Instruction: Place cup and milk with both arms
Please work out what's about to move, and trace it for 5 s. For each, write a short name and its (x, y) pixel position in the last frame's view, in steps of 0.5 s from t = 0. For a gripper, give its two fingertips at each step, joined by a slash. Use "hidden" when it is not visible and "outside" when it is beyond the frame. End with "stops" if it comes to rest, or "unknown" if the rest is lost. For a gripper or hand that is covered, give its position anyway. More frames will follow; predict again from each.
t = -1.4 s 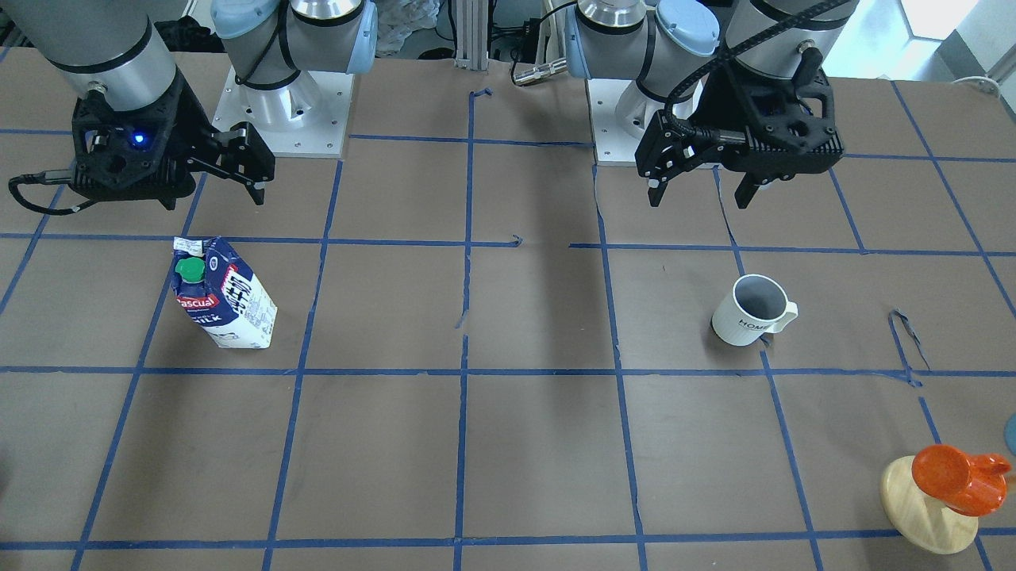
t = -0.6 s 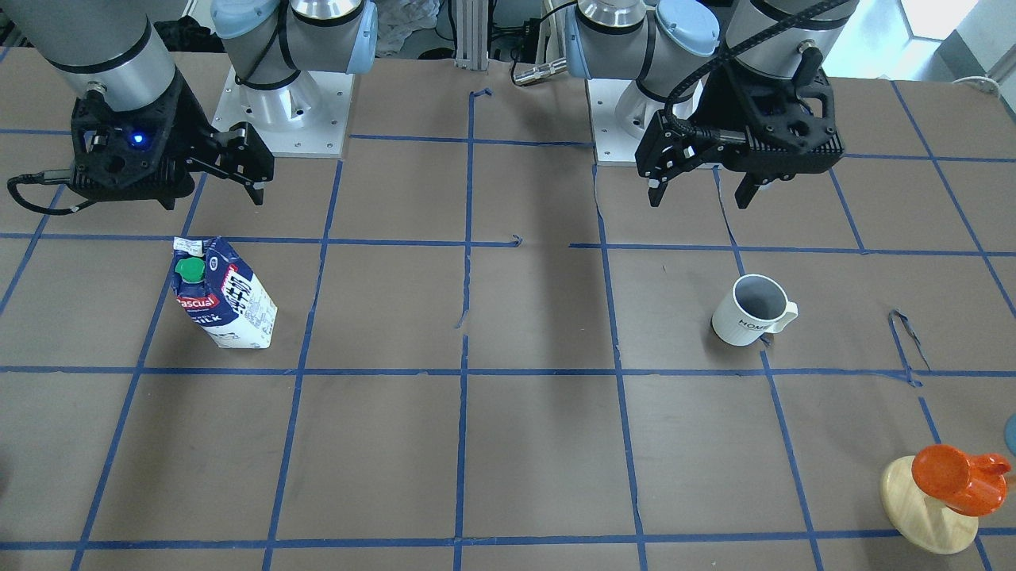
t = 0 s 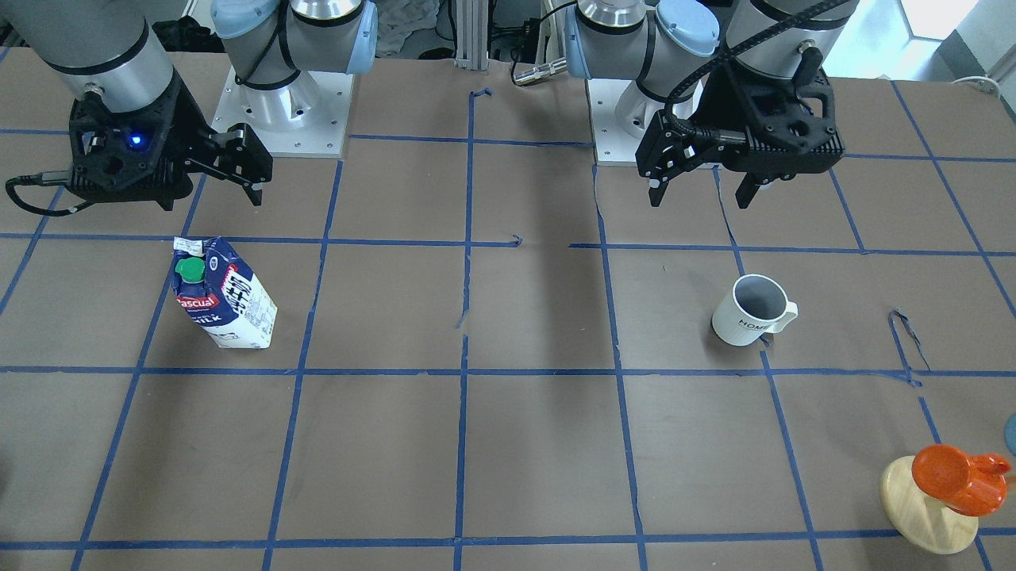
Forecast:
blue and white milk carton: (224, 293) (224, 293) (224, 293) (224, 293) (224, 293) (224, 293) (223, 295) (222, 296) (221, 298) (218, 305) (215, 313)
white mug: (752, 311) (752, 311) (752, 311) (752, 311) (752, 311) (752, 311) (752, 312) (752, 314) (751, 315) (676, 306) (593, 295)
robot's left gripper: (735, 202)/(657, 201) (735, 202)/(657, 200) (735, 202)/(657, 200) (734, 211)/(660, 211) (759, 246)/(696, 248) (766, 270)/(710, 271) (758, 288)/(706, 286) (744, 303)/(715, 301) (732, 305)/(729, 305) (683, 310)/(680, 310) (575, 290)/(572, 290)
robot's right gripper: (256, 199)/(175, 203) (256, 199)/(175, 203) (244, 204)/(162, 206) (219, 223)/(138, 224) (224, 255)/(146, 261) (222, 269)/(150, 276) (229, 269)/(159, 275) (229, 271)/(166, 276) (216, 276)/(186, 279) (205, 280)/(177, 283) (195, 284)/(165, 286)

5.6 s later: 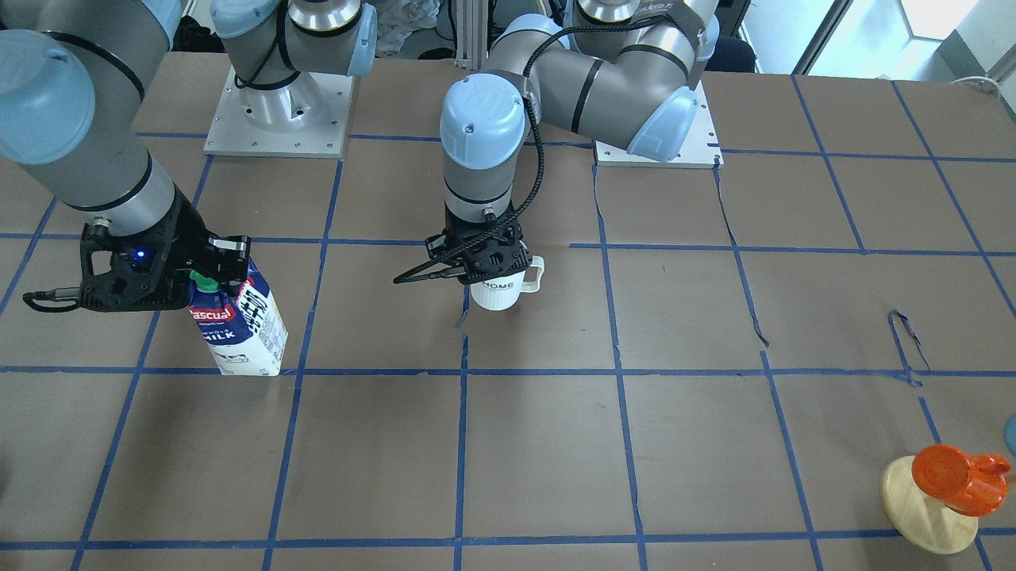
blue and white milk carton: (238, 316) (243, 317) (271, 314) (318, 309) (376, 296) (389, 286) (398, 277) (404, 271) stops
white mug: (500, 274) (475, 275) (463, 276) stops
robot's left gripper: (471, 265)/(468, 265) (446, 265)/(443, 266) (468, 273)/(429, 284) (557, 272)/(491, 287) (656, 220)/(582, 220) (688, 207)/(615, 200) (693, 214)/(620, 205) (692, 217)/(620, 207) (707, 225)/(633, 217) (719, 230)/(644, 225) (720, 229)/(645, 225)
robot's right gripper: (236, 288)/(206, 289) (242, 290)/(213, 291) (244, 289)/(215, 290) (307, 280)/(279, 280) (375, 269)/(349, 268) (402, 260)/(376, 260) (407, 255)/(383, 255) (410, 252)/(384, 253) (421, 252)/(357, 253) (362, 255)/(284, 249) (286, 221)/(202, 213)

